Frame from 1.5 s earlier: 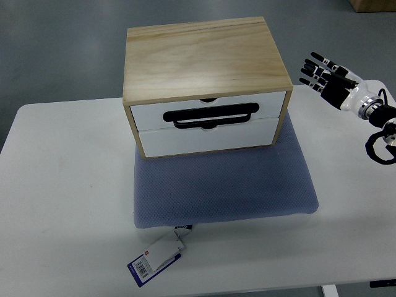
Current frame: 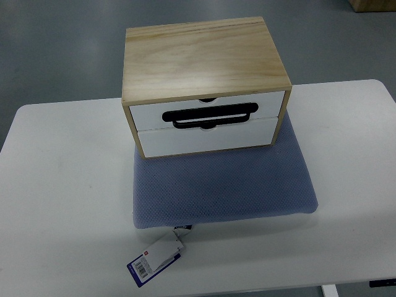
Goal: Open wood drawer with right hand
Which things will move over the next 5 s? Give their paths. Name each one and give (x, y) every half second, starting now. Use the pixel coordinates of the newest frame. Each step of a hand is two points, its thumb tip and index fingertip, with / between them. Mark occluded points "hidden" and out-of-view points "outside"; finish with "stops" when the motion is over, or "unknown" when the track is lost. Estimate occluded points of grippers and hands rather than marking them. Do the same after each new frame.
right robot hand: outside outside outside (267, 133)/(224, 71) (254, 144)/(211, 90) (240, 156)/(199, 109) (236, 157)/(197, 113) (238, 156)/(200, 114) (238, 162)/(201, 121) (236, 166)/(197, 124) (236, 170)/(196, 128)

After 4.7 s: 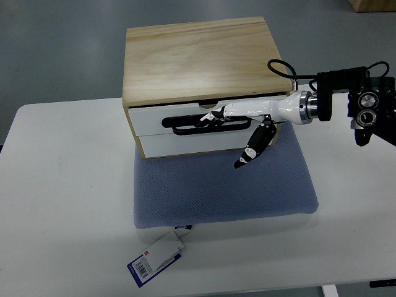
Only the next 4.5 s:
white-fronted wooden drawer with black handle: (208, 115) (209, 118) (211, 121) (212, 123) (212, 125) (212, 126) (213, 124) stops
right robot hand: (235, 167)/(195, 126) (238, 172)/(197, 130) (241, 177)/(199, 134) (246, 181)/(202, 139) (250, 185)/(206, 142) (254, 188)/(209, 145) (259, 176)/(216, 132) (280, 132)/(243, 84) (301, 88)/(270, 36) outside

